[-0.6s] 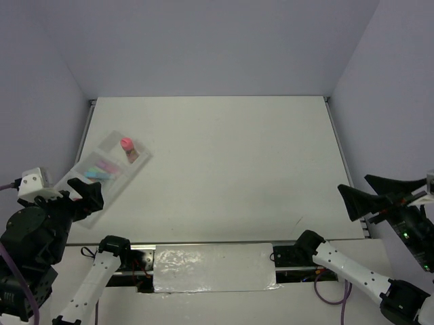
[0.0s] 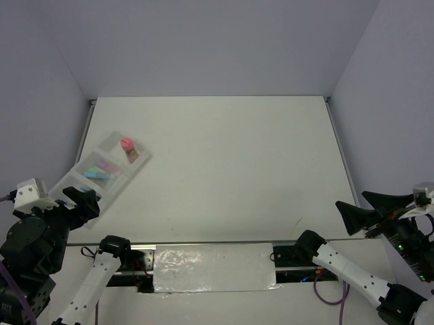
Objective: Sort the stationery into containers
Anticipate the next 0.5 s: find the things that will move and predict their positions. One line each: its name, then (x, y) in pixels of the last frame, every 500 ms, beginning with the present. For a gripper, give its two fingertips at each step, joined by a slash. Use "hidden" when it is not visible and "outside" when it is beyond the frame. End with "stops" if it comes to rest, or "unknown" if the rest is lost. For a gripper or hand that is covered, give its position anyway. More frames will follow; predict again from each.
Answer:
robot's right gripper: (337, 198)/(362, 189) (325, 196)/(349, 188)

